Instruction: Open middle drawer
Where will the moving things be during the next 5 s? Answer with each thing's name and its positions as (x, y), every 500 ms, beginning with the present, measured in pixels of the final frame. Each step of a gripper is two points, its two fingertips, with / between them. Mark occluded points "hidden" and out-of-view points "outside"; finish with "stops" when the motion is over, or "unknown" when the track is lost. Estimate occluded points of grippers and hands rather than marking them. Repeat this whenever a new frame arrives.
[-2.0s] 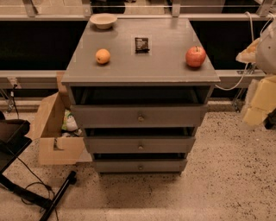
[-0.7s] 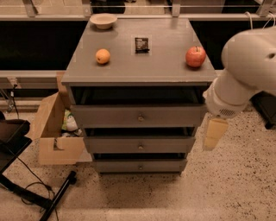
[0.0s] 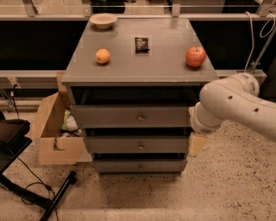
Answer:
robot gripper: (191, 160)/(191, 149) (183, 164)/(183, 153) (175, 168)/(176, 157) (171, 171)/(171, 157) (168, 172)/(168, 156) (168, 170)/(168, 153) (166, 166)/(167, 149) (167, 158)/(167, 148) (167, 149)/(167, 146) stops

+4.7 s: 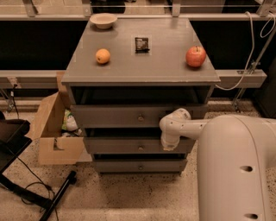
robot gripper: (167, 149)/(167, 146) (168, 149)/(168, 146) (168, 149)/(168, 146) (168, 149)/(168, 146) (168, 149)/(168, 146) (168, 149)/(168, 146) (168, 149)/(168, 146) (168, 149)/(168, 146) (168, 149)/(168, 146) (167, 155)/(167, 147) (167, 163)/(168, 147)

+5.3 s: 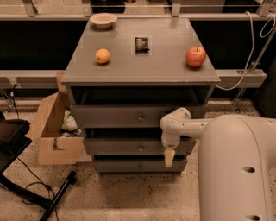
grey drawer with round knob: (140, 143) (140, 143) (140, 143) (140, 145) (140, 150) (140, 151) (140, 153) (140, 153) (140, 152) (140, 154) (140, 155)
robot gripper: (168, 168)/(168, 148) (168, 168)/(167, 147) (166, 167)/(166, 146) (167, 165)/(167, 150) (170, 162)/(170, 158) (170, 164)/(170, 159) (170, 167)/(170, 161) (170, 168)/(170, 161) (170, 174)/(170, 161) (170, 178)/(170, 165) (171, 183)/(171, 168)

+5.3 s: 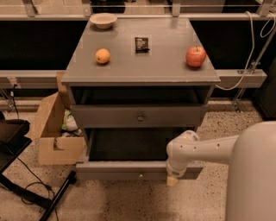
grey drawer with round knob: (140, 156) (140, 163) stops
robot gripper: (171, 186)/(171, 170) (171, 190)/(171, 184) (170, 192)/(170, 186) (170, 192)/(170, 186) (169, 196)/(170, 186) (167, 204)/(169, 185) (167, 210)/(168, 184) (170, 214)/(170, 189) (172, 215)/(172, 197) (174, 209)/(174, 200) (177, 204)/(177, 199)

